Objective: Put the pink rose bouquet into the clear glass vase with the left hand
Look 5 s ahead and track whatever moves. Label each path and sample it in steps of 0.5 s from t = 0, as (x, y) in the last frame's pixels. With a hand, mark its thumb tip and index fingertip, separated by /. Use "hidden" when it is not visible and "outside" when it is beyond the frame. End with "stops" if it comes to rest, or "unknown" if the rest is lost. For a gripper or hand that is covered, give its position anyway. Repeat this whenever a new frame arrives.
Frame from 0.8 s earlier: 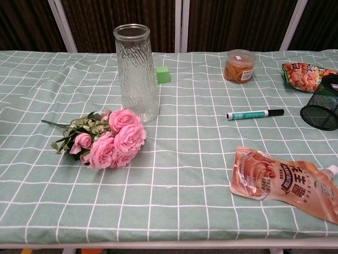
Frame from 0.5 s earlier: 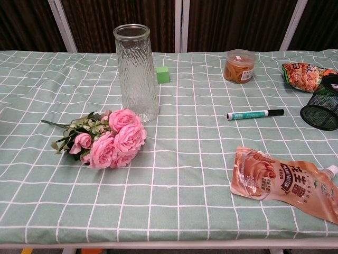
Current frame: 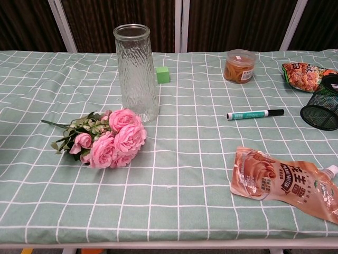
pink rose bouquet: (101, 138) (101, 138) (102, 138) (106, 136) (105, 138) (93, 144) (72, 134) (30, 60) hidden hidden hidden
five-fingered robot hand: outside outside (87, 158)/(122, 101) (104, 160)/(139, 107) (102, 165)/(138, 114) (94, 162)/(127, 119) (75, 145)/(106, 105) outside outside outside outside

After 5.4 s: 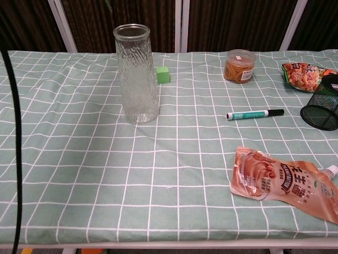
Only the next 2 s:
pink rose bouquet: (108, 3) (120, 10) (134, 15) (136, 22) (136, 22)

